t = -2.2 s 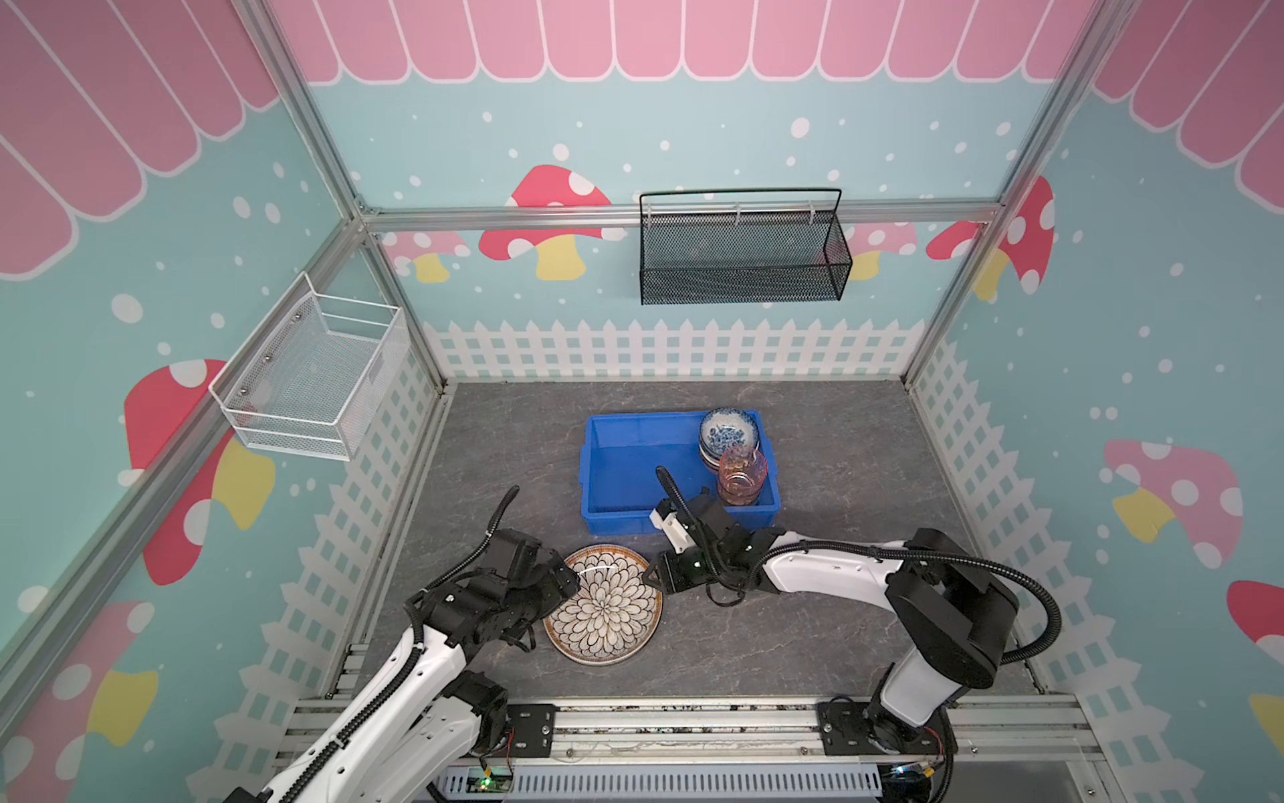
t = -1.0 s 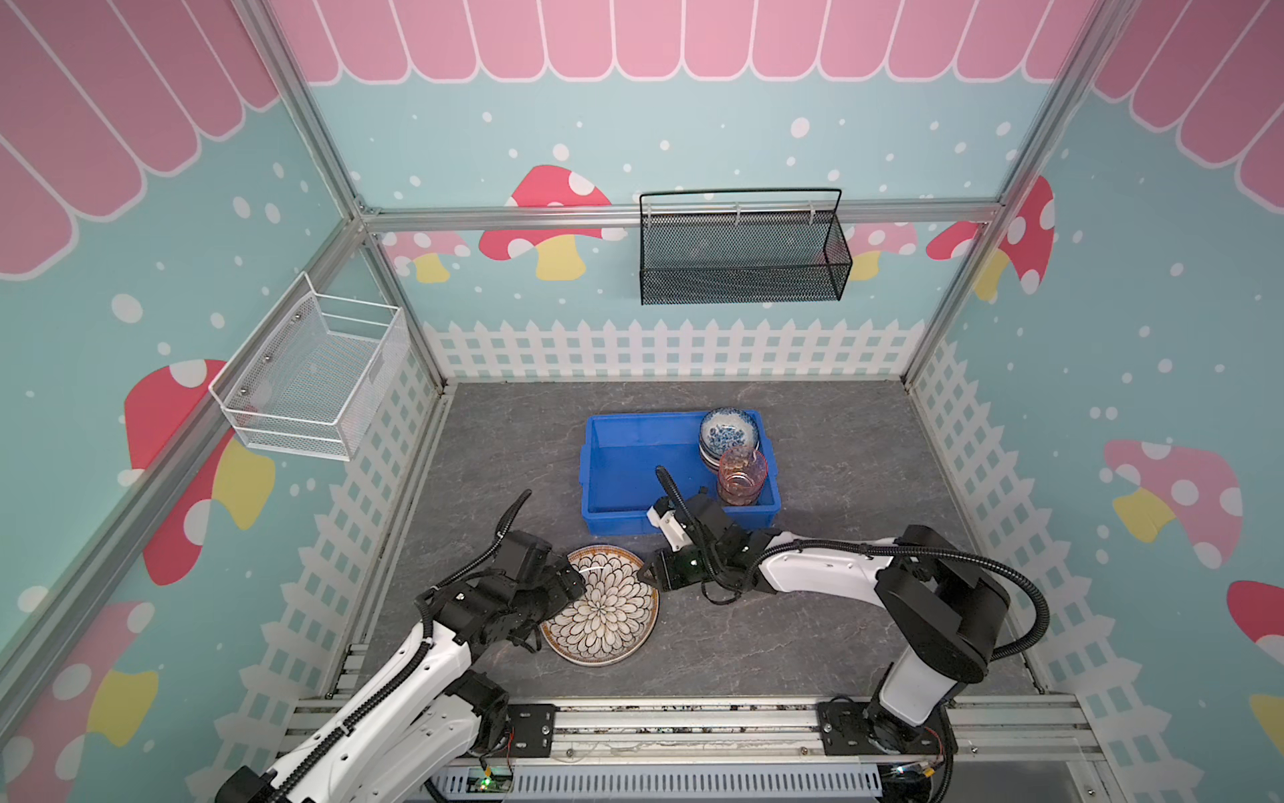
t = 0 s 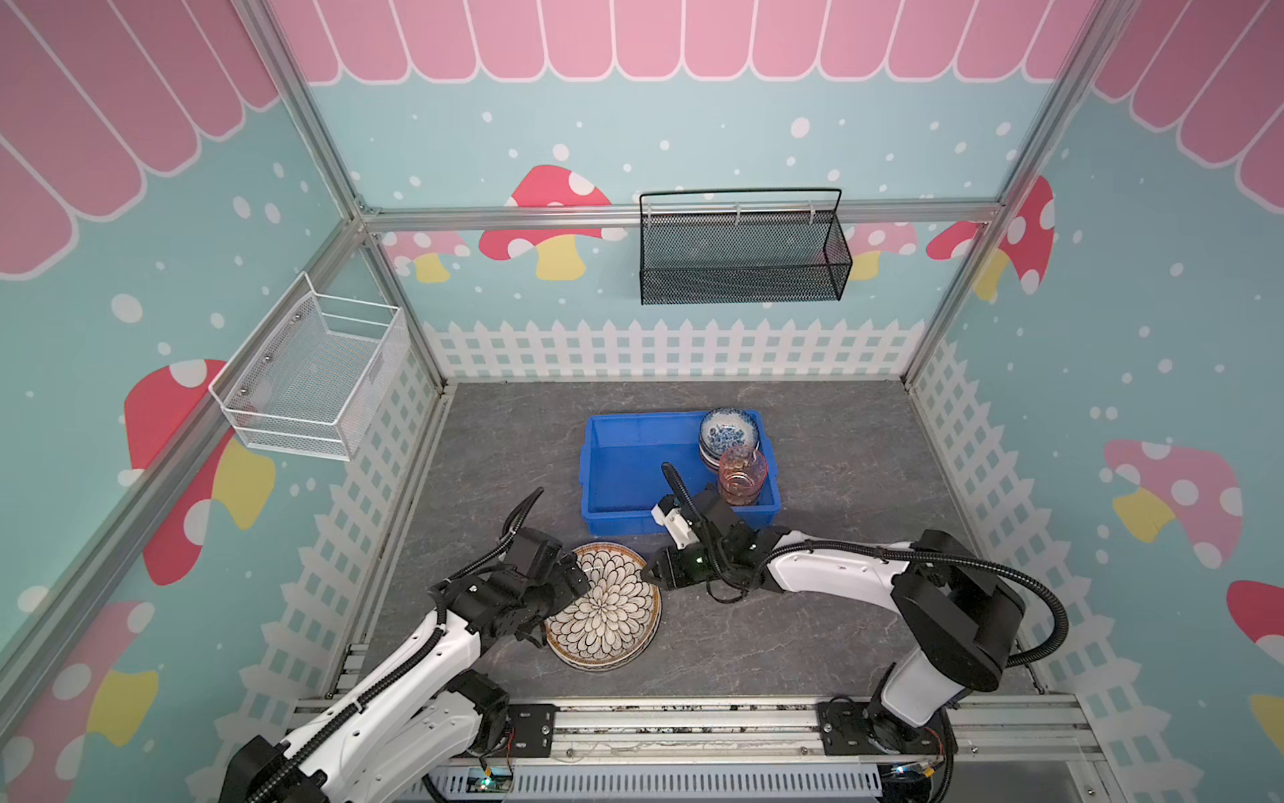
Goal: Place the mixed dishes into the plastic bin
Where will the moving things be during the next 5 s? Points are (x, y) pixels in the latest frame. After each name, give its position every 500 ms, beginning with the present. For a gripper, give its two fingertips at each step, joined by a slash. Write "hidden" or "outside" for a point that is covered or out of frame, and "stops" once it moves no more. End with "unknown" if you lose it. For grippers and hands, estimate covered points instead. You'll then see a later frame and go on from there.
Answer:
flower-patterned plate with brown rim: (602, 602) (604, 604) (604, 608) (605, 610) (606, 612) (611, 614) (617, 610) (624, 605) (630, 600) (633, 596) (636, 591)
white plate with black lattice rim: (604, 610) (604, 610) (604, 610) (604, 610) hidden (614, 608) (619, 607) (626, 604) stops
robot's left gripper: (542, 610)/(585, 579) (545, 612)/(589, 582) (550, 616)/(594, 587) (548, 615)/(592, 587) (547, 619)/(587, 591) (553, 625)/(583, 604) (561, 626)/(581, 611) (570, 621)/(578, 614) (578, 616)/(579, 615) (587, 606)/(588, 605) (589, 599)/(590, 599)
robot's right gripper: (641, 576)/(652, 573) (643, 579)/(654, 577) (642, 579)/(652, 578) (643, 579)/(653, 577) (643, 579)/(653, 577) (643, 577)/(653, 575) (644, 574)/(654, 572) (648, 573)/(658, 571) (652, 569)/(662, 567) (651, 559)/(673, 554) (658, 541)/(684, 535)

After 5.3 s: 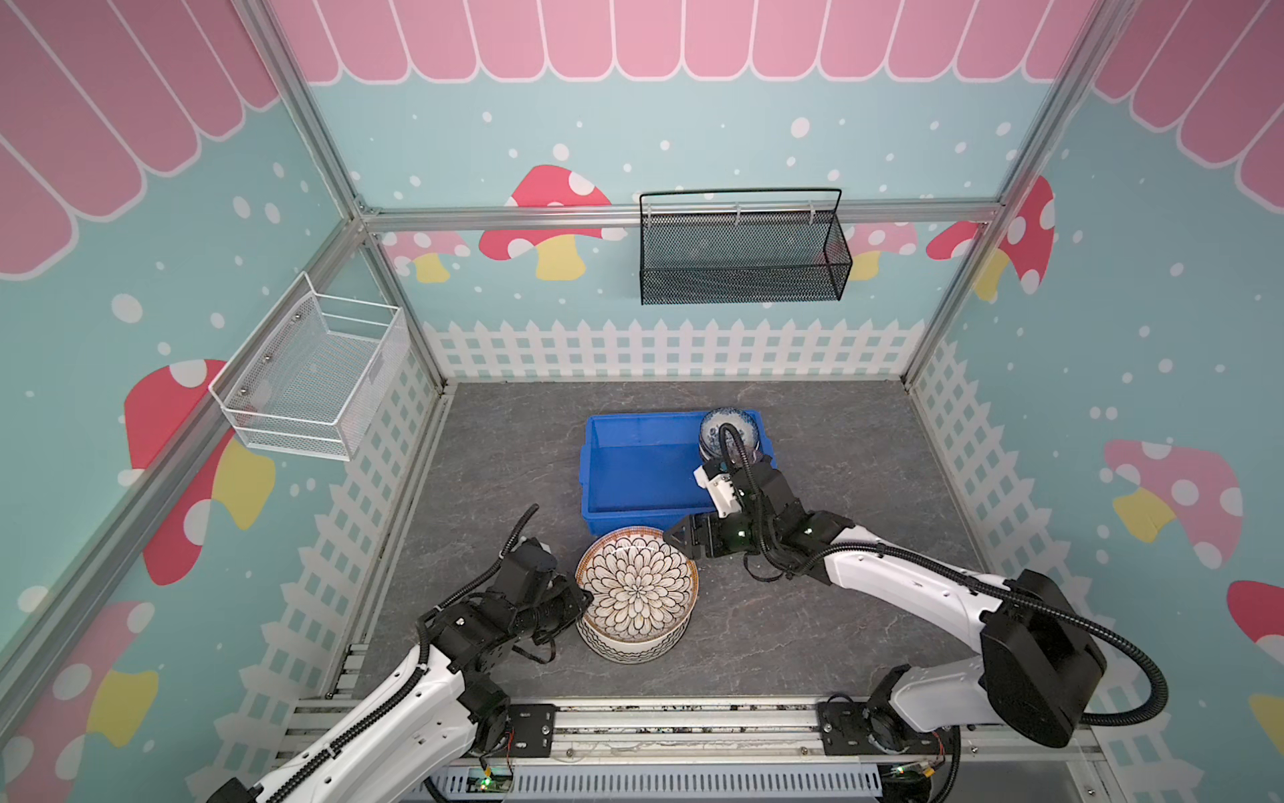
flower-patterned plate with brown rim: (638, 588) (648, 586) (660, 570) (668, 564) (672, 556) (672, 536) (662, 500) (654, 482) (648, 471) stops
robot's left gripper: (590, 599)/(591, 598) (598, 591)/(599, 591) (610, 573)/(611, 573) (617, 563)/(618, 563) (623, 555)/(623, 555) (611, 532)/(636, 524) (554, 504)/(588, 485) (544, 502)/(577, 481) stops
robot's right gripper: (665, 536)/(696, 531) (687, 548)/(719, 542) (697, 560)/(716, 555) (708, 548)/(717, 546) (717, 536)/(720, 536) (717, 523)/(719, 524) (712, 494)/(714, 495) (702, 472)/(705, 473) (695, 470)/(697, 471) stops

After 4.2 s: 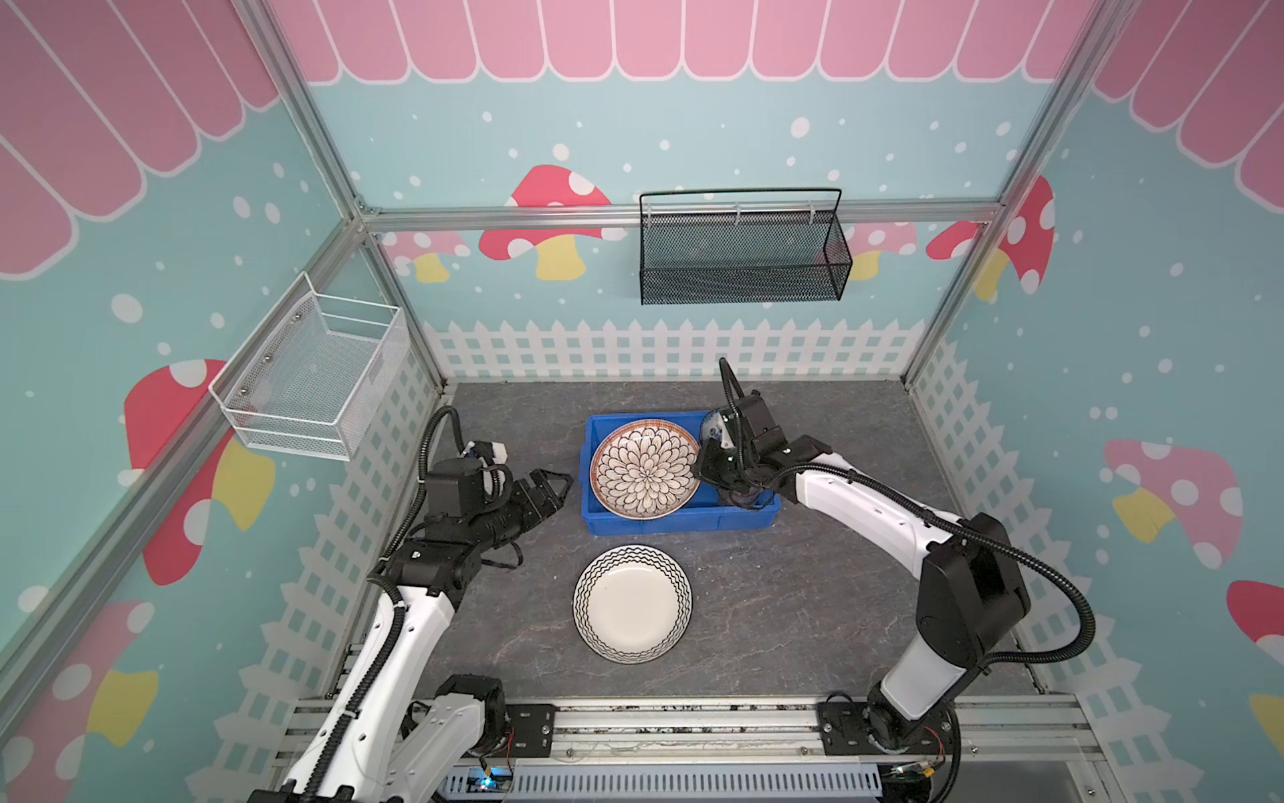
robot's left gripper: (539, 503)/(570, 481) (540, 505)/(569, 482) (543, 506)/(571, 483) (545, 506)/(572, 483) (545, 507)/(573, 483) (549, 504)/(575, 482) (560, 484)/(581, 467) (583, 489)/(596, 480) (588, 488)/(593, 484) stops

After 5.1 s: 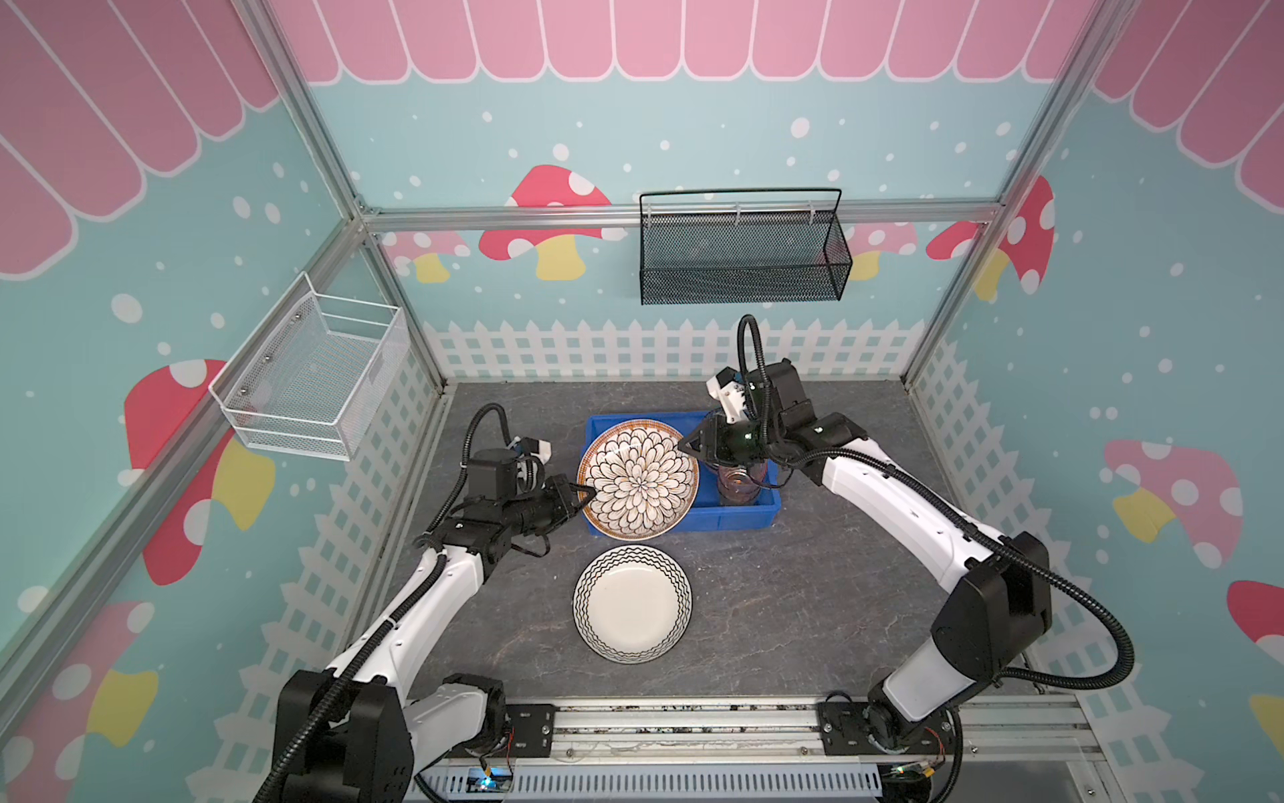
flower-patterned plate with brown rim: (638, 480) (638, 475) (640, 468) (648, 456) (649, 462) (653, 467) stops
robot's left gripper: (594, 493)/(594, 493) (583, 497)/(583, 496) (598, 485)/(599, 485) (607, 470)/(607, 470) (609, 476)/(610, 476) (614, 481)/(614, 481) (618, 484)/(621, 481) (616, 476)/(624, 469) (609, 483)/(619, 477) (614, 469)/(626, 462) (580, 463)/(624, 438)
robot's right gripper: (679, 445)/(690, 448) (705, 417)/(724, 423) (753, 421)/(770, 428) (775, 424)/(791, 432) (781, 429)/(795, 437) (781, 431)/(794, 439) (780, 434)/(794, 442) (780, 434)/(794, 443) (780, 434)/(794, 443) (780, 440)/(794, 447) (788, 471)/(808, 474)

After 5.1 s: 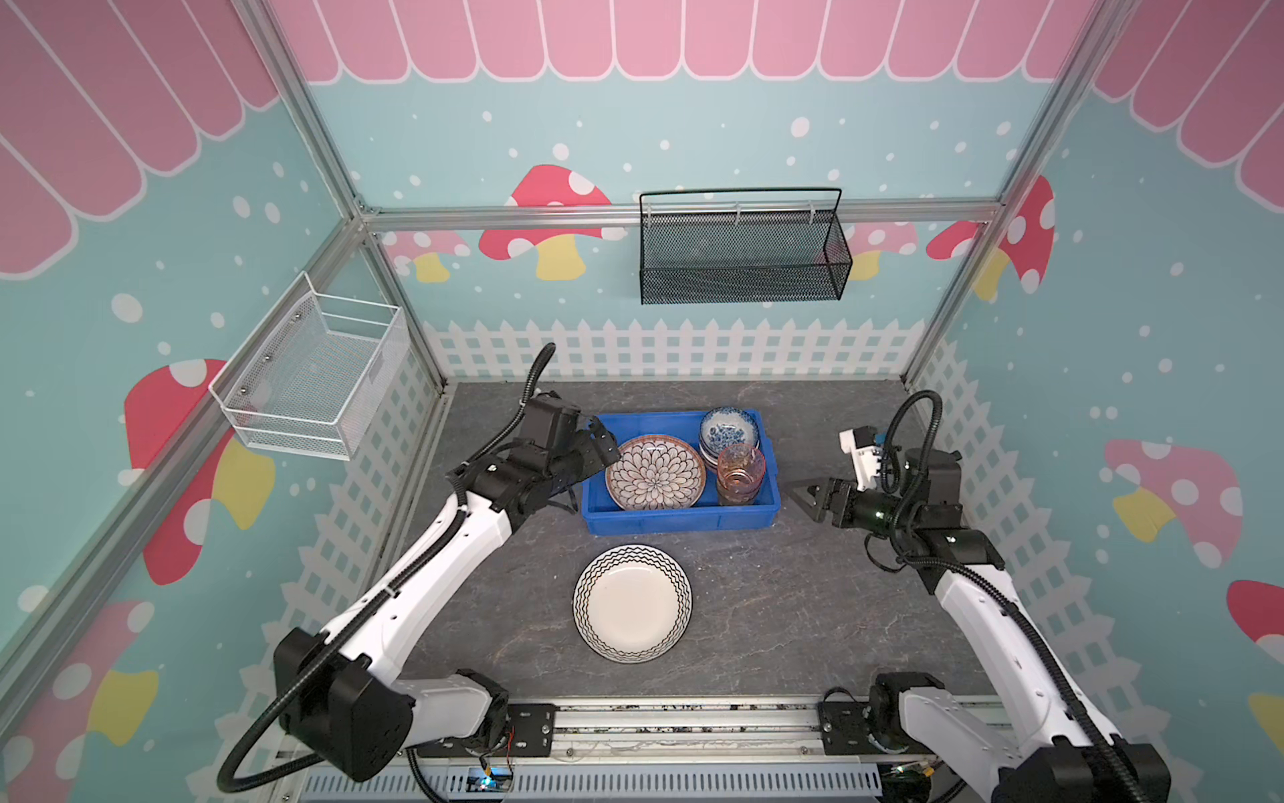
white plate with black lattice rim: (632, 602) (632, 602) (632, 602) (632, 602) (632, 602) (632, 602) (632, 609) (638, 613) (639, 595) (635, 569) (635, 553)
robot's left gripper: (568, 466)/(612, 440) (521, 526)/(565, 496) (523, 578)/(566, 546) (524, 590)/(566, 557) (528, 587)/(569, 554) (529, 584)/(570, 551) (531, 586)/(571, 554) (530, 588)/(571, 555) (540, 585)/(582, 556) (556, 593)/(596, 570) (569, 581)/(594, 566)
robot's right gripper: (785, 486)/(807, 488) (745, 578)/(771, 579) (710, 609)/(737, 610) (692, 600)/(713, 602) (678, 597)/(694, 598) (678, 599)/(687, 600) (680, 598)/(683, 598) (687, 597)/(690, 597) (685, 579)/(688, 579) (682, 538)/(685, 538) (681, 529)/(684, 528)

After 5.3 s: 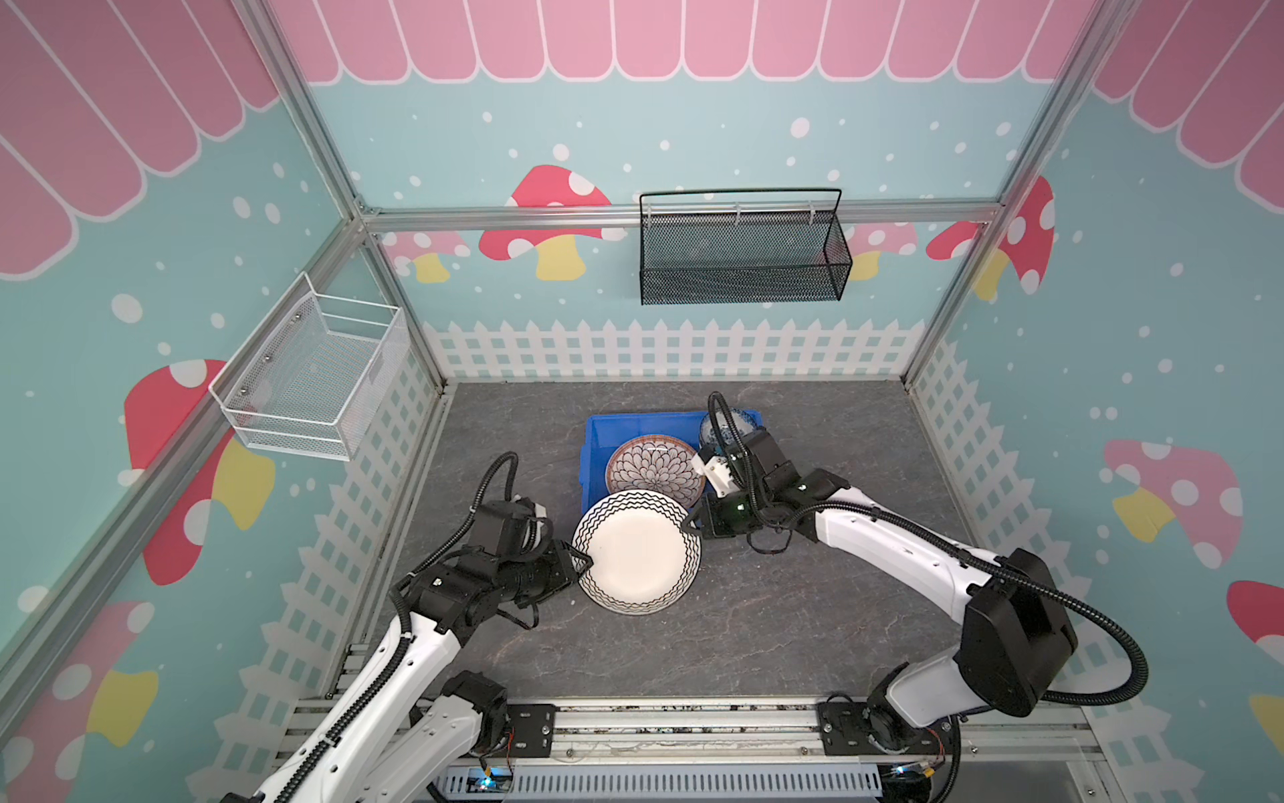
white plate with black lattice rim: (636, 552) (637, 550) (638, 550) (635, 555) (639, 523) (646, 472) (644, 456) (650, 456) (654, 459) stops
robot's left gripper: (574, 573)/(591, 563) (582, 563)/(587, 559) (586, 565)/(586, 564) (582, 570)/(582, 570) (586, 540)/(586, 540) (595, 483)/(595, 483) (597, 464)/(597, 464) (604, 462)/(605, 462) stops
robot's right gripper: (683, 526)/(685, 526) (682, 524)/(685, 524) (683, 523)/(686, 523) (677, 501)/(699, 499) (742, 455)/(769, 456) (771, 473)/(799, 476) (771, 485)/(798, 489) (769, 490)/(796, 495) stops

